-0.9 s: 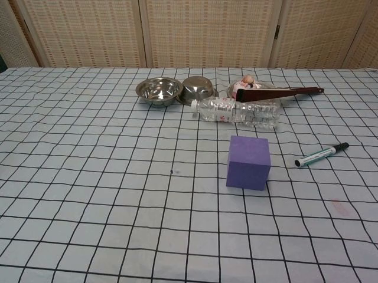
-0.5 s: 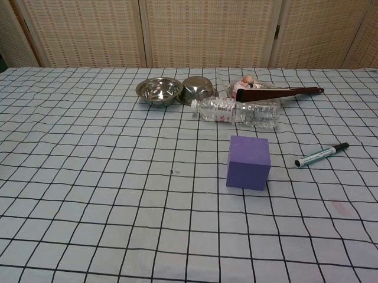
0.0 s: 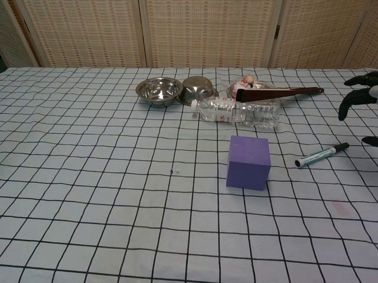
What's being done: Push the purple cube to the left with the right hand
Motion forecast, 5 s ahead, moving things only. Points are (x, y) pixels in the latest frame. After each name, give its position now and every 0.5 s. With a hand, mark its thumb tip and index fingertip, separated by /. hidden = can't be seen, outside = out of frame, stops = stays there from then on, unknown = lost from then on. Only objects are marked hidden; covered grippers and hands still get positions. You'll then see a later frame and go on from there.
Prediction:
purple cube: (249, 163) (249, 163) (249, 163) (249, 163) (249, 163) (249, 163) (249, 163) (243, 163) (217, 160) (186, 163) (152, 167)
green and white marker: (322, 155) (322, 155) (324, 157) (327, 159) (331, 160) (338, 155) (335, 154) (302, 158) (269, 152) (236, 156) (202, 160)
right robot hand: (362, 140)/(341, 119) (328, 157)/(314, 144) (326, 163)/(316, 152) (323, 167)/(318, 158) (323, 168)/(321, 159) (330, 162)/(327, 152) (326, 161)/(323, 150) (294, 165)/(293, 154) (260, 159)/(258, 148) (231, 163)/(229, 152) (200, 167)/(198, 156)

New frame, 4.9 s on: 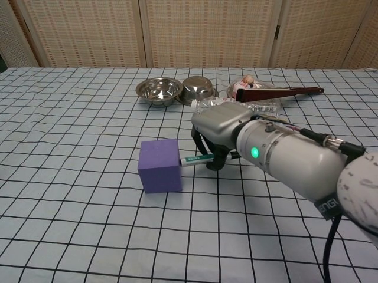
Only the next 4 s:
purple cube: (160, 166) (122, 170) (98, 173) (74, 176) (60, 179) stops
green and white marker: (210, 158) (172, 167) (147, 167) (123, 167) (123, 163) (205, 150) (300, 159) stops
right robot hand: (207, 165)/(206, 154) (171, 173)/(169, 163) (147, 174)/(146, 163) (125, 174)/(124, 163) (125, 170)/(123, 158) (201, 157)/(200, 146) (292, 167)/(284, 151) (302, 168)/(273, 133) outside

